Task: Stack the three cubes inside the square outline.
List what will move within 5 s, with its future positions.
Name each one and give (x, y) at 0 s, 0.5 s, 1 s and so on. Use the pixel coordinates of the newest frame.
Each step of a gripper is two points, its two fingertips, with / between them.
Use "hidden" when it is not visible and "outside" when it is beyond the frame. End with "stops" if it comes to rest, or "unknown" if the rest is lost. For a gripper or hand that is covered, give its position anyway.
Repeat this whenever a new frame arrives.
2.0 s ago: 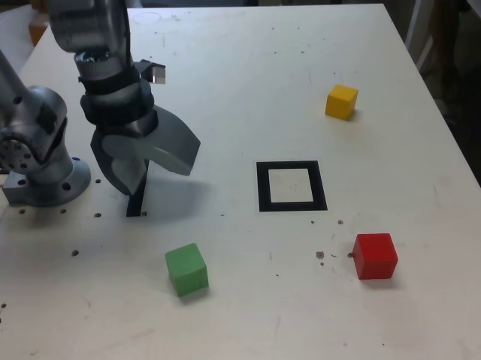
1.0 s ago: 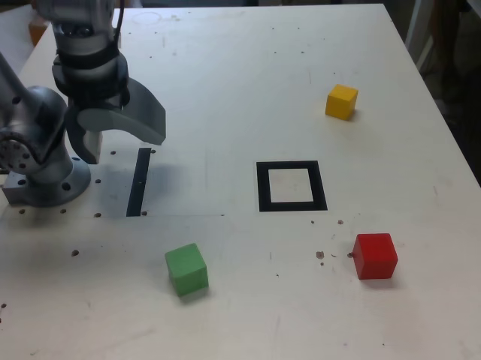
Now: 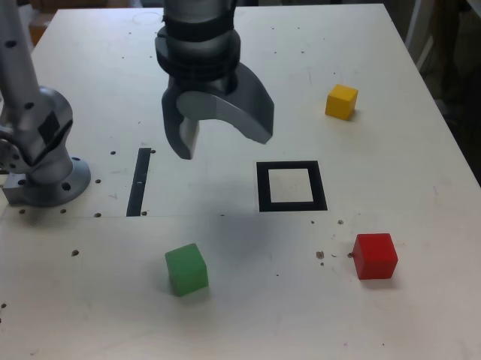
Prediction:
red cube: (375, 256) (375, 256) (375, 256) (375, 256) (376, 256) (379, 258) (358, 227) (330, 186) (302, 146) (283, 160) (295, 167)
gripper: (267, 153)/(194, 144) (332, 183)/(253, 165) (405, 237)/(321, 212) (421, 270)/(343, 244) (413, 272)/(352, 251) (394, 260)/(360, 250) (382, 269)/(359, 261) (372, 221)/(354, 215) (304, 154)/(288, 149) (281, 167)/(266, 164) (295, 177)/(278, 174)

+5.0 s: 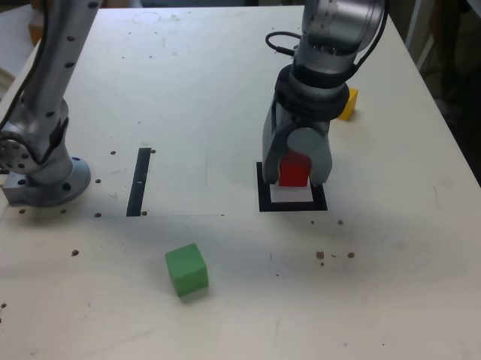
red cube: (295, 167) (290, 167) (286, 172) stops
gripper: (295, 177)/(278, 174) (295, 179)/(273, 175) (303, 185)/(268, 178) (316, 192)/(268, 182) (348, 149)/(282, 137) (353, 103)/(291, 90) (360, 105)/(308, 83) (362, 111)/(319, 91) (353, 110)/(321, 95) (352, 111)/(323, 98) (354, 115)/(326, 103)

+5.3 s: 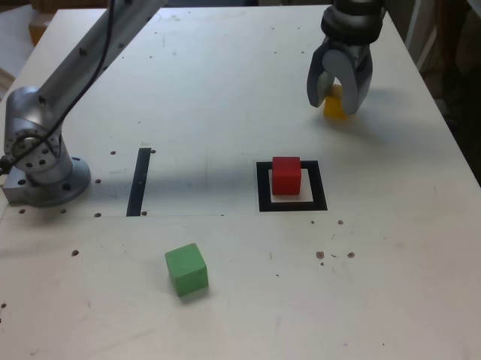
yellow cube: (339, 102) (340, 88) (333, 79) (301, 90) (292, 110) (282, 131) (281, 140) (282, 146) (284, 152) (286, 154) (287, 155)
gripper: (347, 114)/(327, 106) (343, 111)/(328, 106) (348, 82)/(331, 77) (298, 98)/(279, 92) (283, 121)/(262, 117) (292, 140)/(271, 137) (294, 153)/(273, 149) (293, 163)/(273, 160) (305, 165)/(273, 160) (336, 168)/(266, 156) (296, 161)/(221, 153)

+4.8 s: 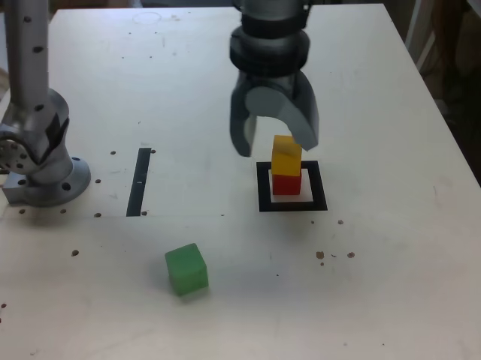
green cube: (186, 269) (186, 269) (186, 269) (186, 269) (186, 269) (187, 261) (188, 247) (238, 191) (287, 135) stops
gripper: (324, 153)/(252, 144) (243, 183)/(164, 173) (215, 237)/(129, 235) (224, 248)/(146, 253) (211, 273)/(156, 278) (198, 278)/(172, 283) (189, 262)/(173, 265) (223, 184)/(207, 185) (290, 141)/(274, 140) (287, 142)/(272, 140) (287, 146)/(271, 144)

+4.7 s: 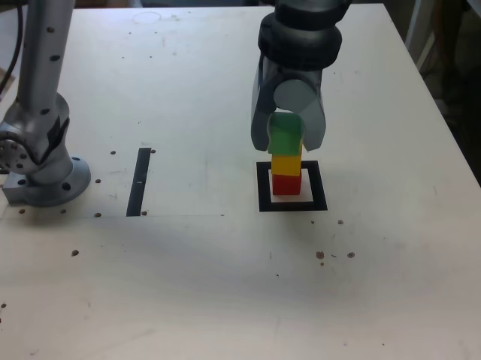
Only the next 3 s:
green cube: (285, 133) (287, 135) (294, 137) stops
gripper: (286, 142)/(271, 140) (306, 150)/(272, 145) (326, 138)/(278, 132) (331, 116)/(258, 109) (236, 99)/(157, 88) (141, 124)/(69, 109) (142, 148)/(72, 139)

